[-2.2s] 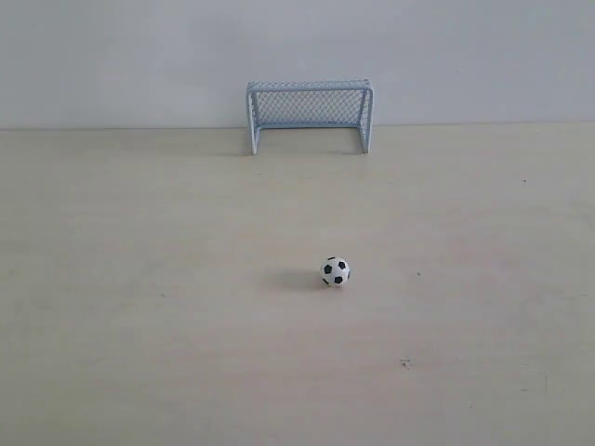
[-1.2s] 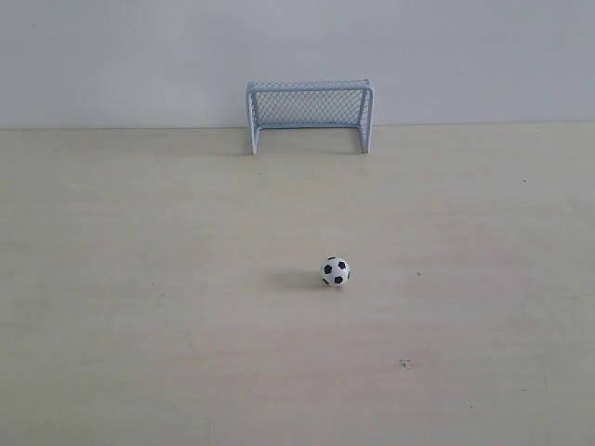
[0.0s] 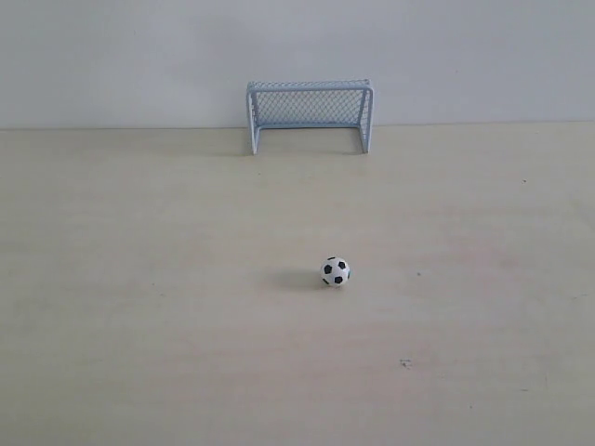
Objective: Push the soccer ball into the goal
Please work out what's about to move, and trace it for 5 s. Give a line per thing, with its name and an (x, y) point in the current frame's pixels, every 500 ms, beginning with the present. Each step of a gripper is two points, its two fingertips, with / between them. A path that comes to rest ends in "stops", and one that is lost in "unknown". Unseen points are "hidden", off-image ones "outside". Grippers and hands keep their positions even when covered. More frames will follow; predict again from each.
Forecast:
robot's right gripper: outside outside outside outside outside outside (526, 132)/(526, 132) (459, 169)/(459, 169) (434, 232)/(434, 232) (394, 281)/(394, 281) (385, 271)/(385, 271)

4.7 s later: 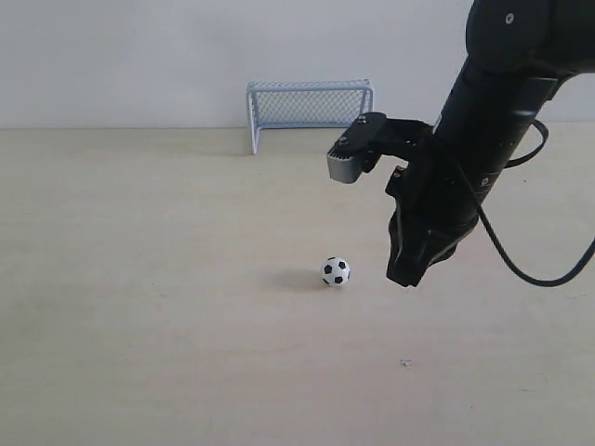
robot's right gripper: (397, 280)/(397, 280) (376, 254)/(376, 254) (374, 250)/(374, 250) (374, 250)/(374, 250) (372, 245)/(372, 245) (372, 265)/(372, 265) (364, 273)/(364, 273) (345, 275)/(345, 275) (347, 290)/(347, 290) (347, 290)/(347, 290) (345, 303)/(345, 303)

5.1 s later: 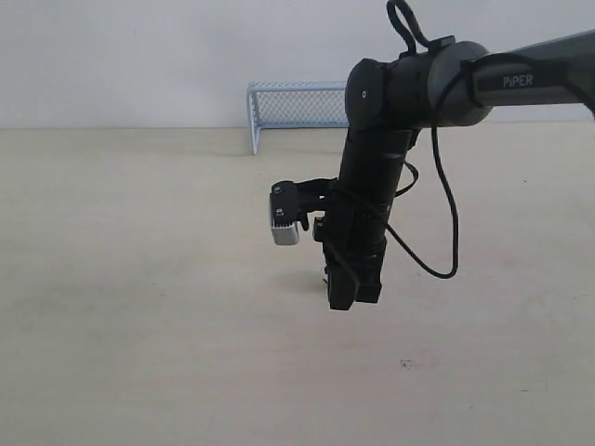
small black-and-white soccer ball: (336, 272) hidden (336, 272) (330, 256) (317, 216) (303, 177) (266, 147) (266, 186) (260, 225) (239, 295) (184, 419)
robot's right gripper: (339, 309)/(339, 309) (339, 300)/(339, 300) (356, 309)/(356, 309) (345, 314)/(345, 314) (345, 315)/(345, 315) (337, 269)/(337, 269) (356, 298)/(356, 298) (393, 216)/(393, 216) (443, 162)/(443, 162) (493, 175)/(493, 175) (567, 182)/(567, 182)

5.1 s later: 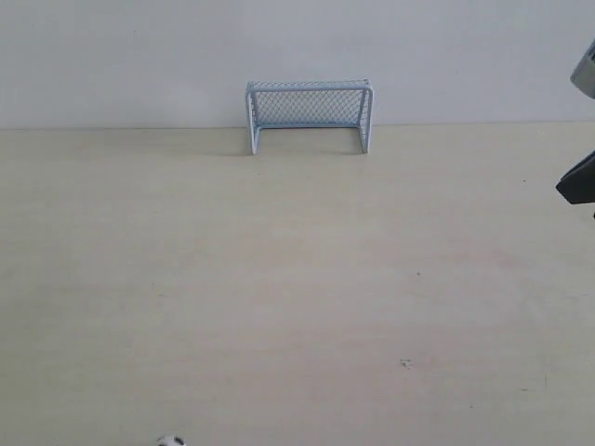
robot's right gripper: (570, 188)/(570, 188) outside outside outside outside outside outside outside outside outside outside

